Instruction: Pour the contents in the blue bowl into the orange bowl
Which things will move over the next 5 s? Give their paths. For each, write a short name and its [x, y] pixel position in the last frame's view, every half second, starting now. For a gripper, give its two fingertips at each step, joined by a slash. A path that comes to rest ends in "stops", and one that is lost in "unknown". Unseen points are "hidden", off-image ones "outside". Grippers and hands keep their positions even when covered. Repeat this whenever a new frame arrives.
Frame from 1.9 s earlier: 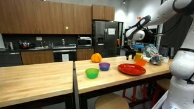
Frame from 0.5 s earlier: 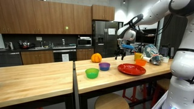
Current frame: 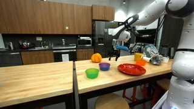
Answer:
gripper: [116, 61]/[110, 61] [110, 62]/[104, 62] [106, 62]/[100, 64] [104, 65]/[98, 66] [102, 66]/[97, 68] [101, 67]/[99, 68] [103, 66]/[100, 67] [104, 63]/[98, 65] [102, 65]/[97, 67] stops

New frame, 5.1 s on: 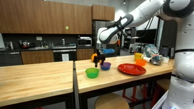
blue and purple bowl: [105, 66] [105, 66] [105, 66] [105, 66] [106, 66] [107, 65] [107, 65] [111, 63] [116, 58] [122, 57] [129, 57]
gripper: [102, 65]/[96, 67] [102, 65]/[97, 67] [102, 65]/[97, 67] [103, 66]/[98, 68] [102, 68]/[100, 68] [102, 67]/[101, 67] [103, 64]/[103, 65] [107, 62]/[107, 62] [112, 58]/[112, 58] [119, 55]/[118, 55] [126, 56]/[125, 56]

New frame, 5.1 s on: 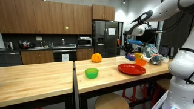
blue and purple bowl: [131, 57] [132, 57] [133, 56] [134, 55] [134, 55] [133, 54] [134, 54] [136, 54] stops
gripper: [127, 56]/[126, 56] [129, 54]/[128, 54] [130, 54]/[130, 54] [132, 53]/[131, 52] [132, 52]/[132, 51] [132, 51]/[132, 50] [133, 51]/[133, 50] [135, 50]/[135, 50] [135, 50]/[135, 49] [136, 50]/[136, 50] [137, 50]/[137, 49]

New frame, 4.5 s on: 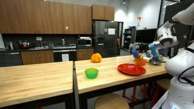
blue and purple bowl: [136, 54] [137, 53] [137, 53] [137, 52] [136, 51] [136, 49] [126, 44] [119, 46] [115, 53] [115, 58] [114, 60]
gripper: [136, 50]/[136, 50] [137, 50]/[137, 50] [138, 49]/[137, 49] [138, 48]/[138, 48] [139, 47]/[139, 47] [137, 46]/[137, 46] [126, 41]/[126, 40] [116, 42]/[116, 42] [112, 51]/[112, 51] [113, 58]/[113, 59] [111, 63]/[110, 64]

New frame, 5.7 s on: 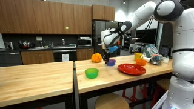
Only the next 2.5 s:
gripper: [108, 62]/[107, 64] [107, 61]/[103, 64] [106, 58]/[102, 61] [109, 56]/[104, 59] [112, 55]/[108, 58] [116, 54]/[111, 56]

